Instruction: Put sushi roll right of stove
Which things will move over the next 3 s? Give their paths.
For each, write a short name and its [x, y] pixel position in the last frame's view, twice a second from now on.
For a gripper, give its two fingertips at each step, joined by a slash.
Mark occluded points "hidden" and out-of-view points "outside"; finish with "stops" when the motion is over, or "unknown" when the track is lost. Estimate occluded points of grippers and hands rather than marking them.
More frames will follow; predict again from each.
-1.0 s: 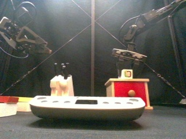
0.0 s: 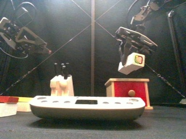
white toy sushi roll: [131, 64] [153, 63] [176, 79] [176, 93] [175, 101] [174, 103] [174, 108]
right gripper: [123, 65]/[137, 66] [142, 66]/[158, 66] [164, 84]/[182, 83] [164, 98]/[182, 96] [163, 106]/[181, 104] [160, 105]/[183, 103] [158, 103]/[185, 102]

